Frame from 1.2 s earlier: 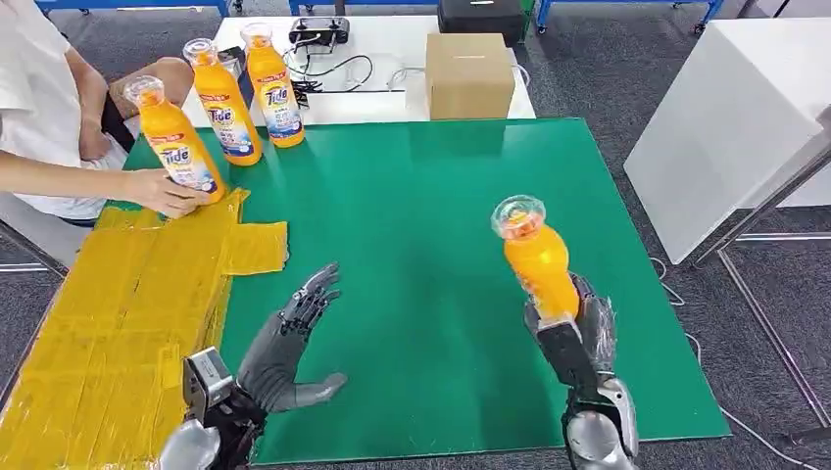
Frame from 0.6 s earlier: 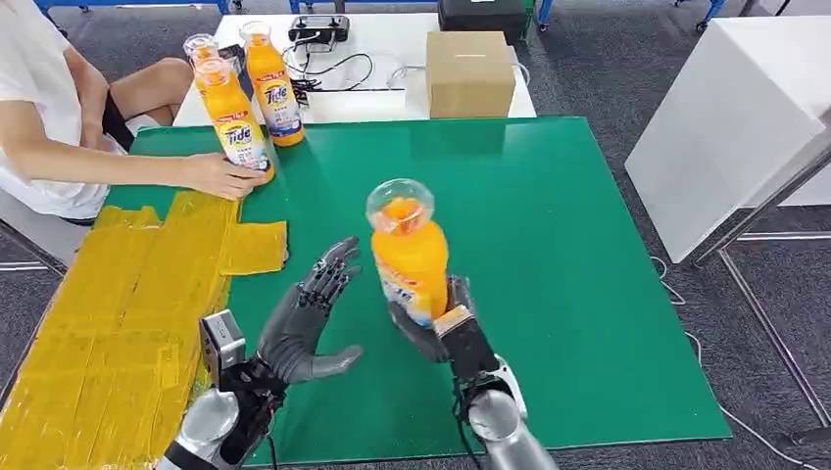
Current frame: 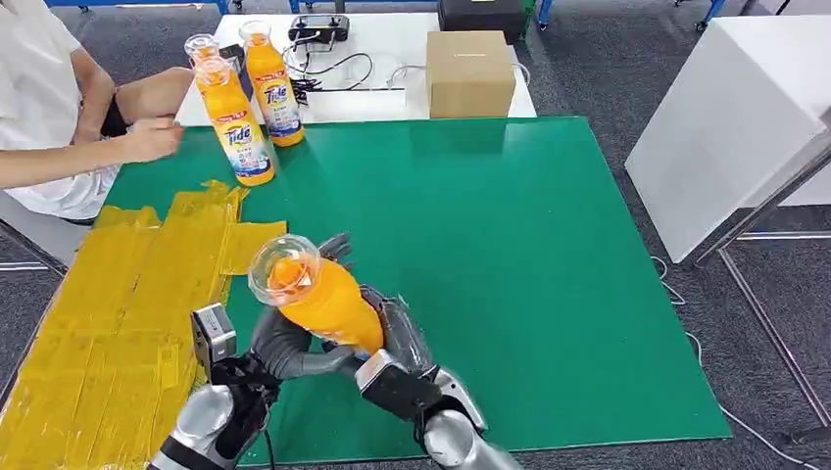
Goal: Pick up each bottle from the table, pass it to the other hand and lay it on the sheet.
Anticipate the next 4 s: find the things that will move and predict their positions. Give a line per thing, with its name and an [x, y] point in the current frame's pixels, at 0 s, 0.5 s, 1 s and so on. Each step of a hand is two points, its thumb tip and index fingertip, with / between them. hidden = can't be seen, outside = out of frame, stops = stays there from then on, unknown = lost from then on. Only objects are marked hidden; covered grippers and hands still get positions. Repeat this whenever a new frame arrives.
orange Tide detergent bottle: [319, 299] [300, 297] [290, 297] [284, 293] [288, 285] [255, 276] [207, 273] [192, 277] [200, 272]
left robot hand: [352, 351]/[347, 235] [343, 342]/[322, 247] [336, 334]/[299, 265] [333, 320]/[284, 260] [304, 314]/[288, 254] [262, 300]/[272, 250] [216, 292]/[238, 251] [200, 295]/[225, 251] [210, 293]/[236, 242]
right robot hand: [334, 345]/[352, 286] [321, 340]/[328, 279] [316, 336]/[312, 271] [316, 341]/[307, 267] [385, 346]/[431, 256] [439, 332]/[513, 242] [464, 317]/[549, 231] [460, 312]/[540, 226] [456, 312]/[533, 226]
human hand on the right: [173, 121]/[182, 129] [178, 83]/[191, 86] [190, 70]/[204, 67] stops
human hand on the left: [77, 151]/[92, 153] [84, 159]/[98, 162] [91, 158]/[105, 160] stops

